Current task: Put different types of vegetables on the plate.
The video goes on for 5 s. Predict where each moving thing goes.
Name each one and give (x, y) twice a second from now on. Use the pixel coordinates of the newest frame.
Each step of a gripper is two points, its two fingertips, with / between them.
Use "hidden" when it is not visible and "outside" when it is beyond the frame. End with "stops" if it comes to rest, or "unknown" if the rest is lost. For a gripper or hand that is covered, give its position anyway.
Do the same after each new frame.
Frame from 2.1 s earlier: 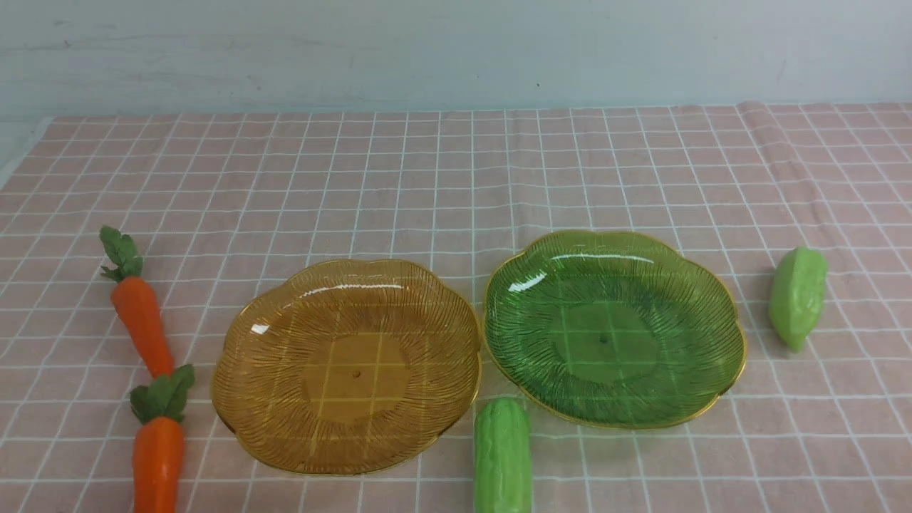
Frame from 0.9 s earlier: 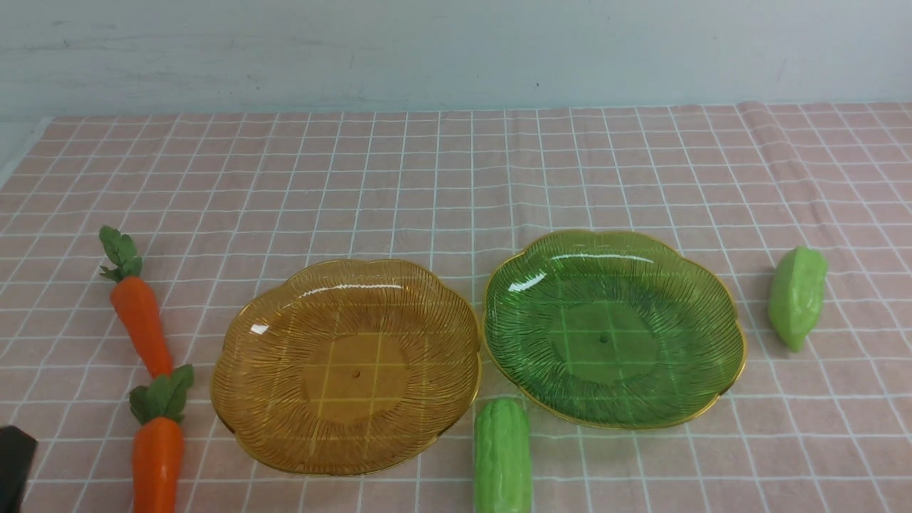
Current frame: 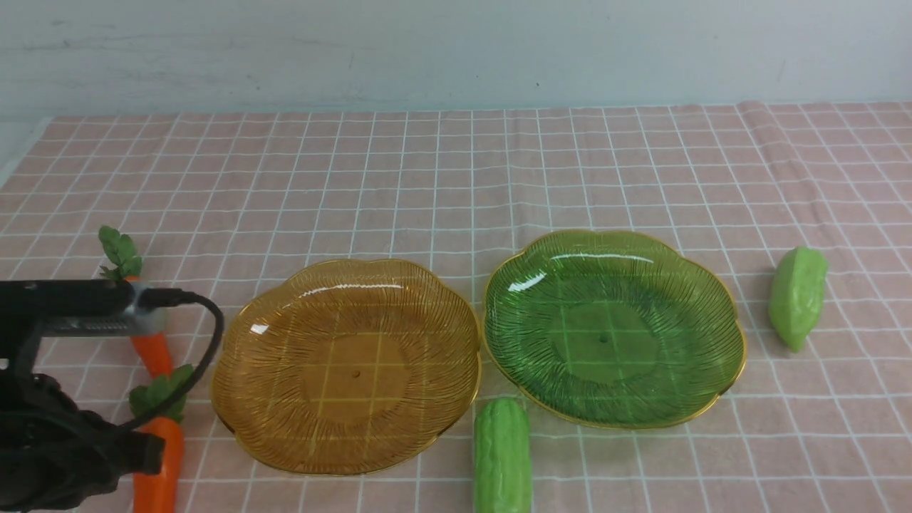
orange carrot: (158, 456) (158, 456) (158, 456) (151, 418) (220, 398) (288, 379) (329, 368) stops
orange carrot: (138, 309) (138, 309) (138, 309) (138, 309) (138, 309) (138, 309) (143, 309) (153, 307) (313, 279) (393, 349) (376, 365)
left gripper: (111, 492)/(36, 506) (178, 486)/(94, 497) (178, 487)/(94, 500) (171, 446)/(123, 449) (159, 383)/(103, 389) (147, 320)/(84, 328) (148, 295)/(88, 304) (168, 327)/(126, 335) (316, 311)/(282, 312) (403, 365)/(363, 358) (392, 306)/(339, 321)
right gripper: outside outside outside outside outside outside outside (849, 439)/(906, 439) (774, 456)/(842, 453) (606, 499)/(675, 504) (482, 493)/(546, 484)

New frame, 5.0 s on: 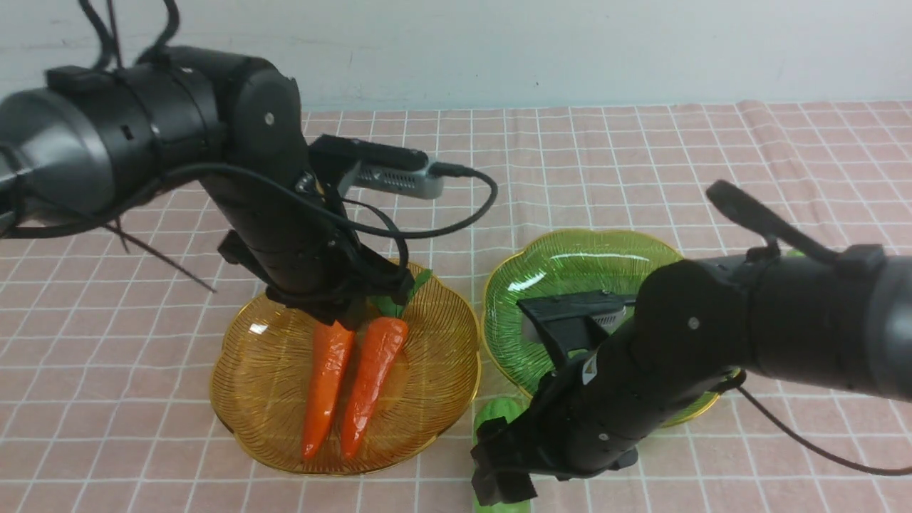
green bitter gourd: (502, 465) (516, 459) (547, 410) (578, 360) (596, 331) (595, 333) (594, 333) (593, 335) (588, 339) stops
green bitter gourd: (798, 296) (798, 296) (798, 296) (798, 296) (797, 297) (796, 298) (756, 272) (666, 260) (628, 306) (620, 311) (620, 311)
left gripper: (392, 306)/(339, 321) (262, 288)/(195, 296) (216, 331)/(150, 356) (170, 373)/(105, 415) (139, 405)/(78, 455) (130, 419)/(77, 468) (128, 423)/(76, 471) (121, 434)/(68, 482) (104, 449)/(47, 496) (87, 446)/(25, 499) (71, 440)/(8, 501)
right gripper: (482, 493)/(546, 484) (490, 502)/(549, 486) (558, 397)/(625, 382) (625, 293)/(701, 278) (689, 242)/(766, 236) (747, 271)/(815, 289) (727, 264)/(783, 269) (655, 244)/(719, 240) (647, 272)/(724, 268) outside outside

